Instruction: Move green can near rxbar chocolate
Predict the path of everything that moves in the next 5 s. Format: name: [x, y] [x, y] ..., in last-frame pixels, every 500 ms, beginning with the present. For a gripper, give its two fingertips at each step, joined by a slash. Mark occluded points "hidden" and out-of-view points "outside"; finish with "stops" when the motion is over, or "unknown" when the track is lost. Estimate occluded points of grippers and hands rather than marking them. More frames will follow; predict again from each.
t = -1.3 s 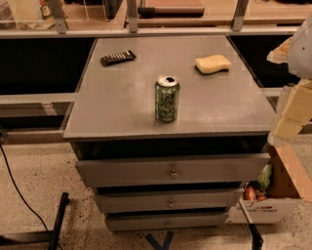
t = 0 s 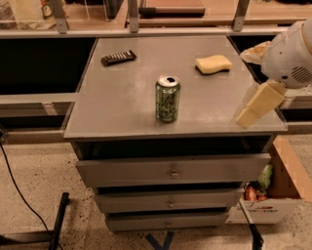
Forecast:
green can: [167, 99] [167, 99] [167, 99] [167, 99] [167, 99] [167, 99] [167, 99] [166, 99] [165, 99] [164, 85] [168, 63]
robot gripper: [238, 125]/[241, 56] [219, 119]/[223, 56] [200, 114]/[205, 56] [181, 111]/[190, 59] [167, 111]/[177, 62] [160, 107]/[170, 70] [156, 99]/[167, 75] [155, 98]/[166, 76] [155, 98]/[165, 76] [154, 84]/[164, 61] [157, 62]/[169, 39]

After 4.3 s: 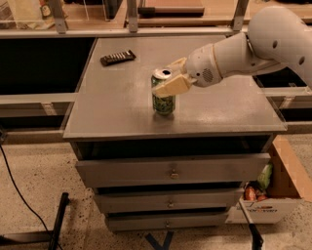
green can: [163, 92] [167, 70] [167, 59] [164, 54] [156, 52] [151, 51] [146, 49] [142, 51] [139, 52] stops
robot gripper: [153, 91]/[163, 69] [156, 70]/[167, 46] [157, 58]/[168, 37] [155, 53]/[165, 34] [147, 51]/[157, 34] [141, 49]/[152, 32] [134, 46]/[146, 31] [130, 48]/[141, 33] [127, 47]/[138, 33] [124, 50]/[137, 33] [122, 55]/[138, 31]

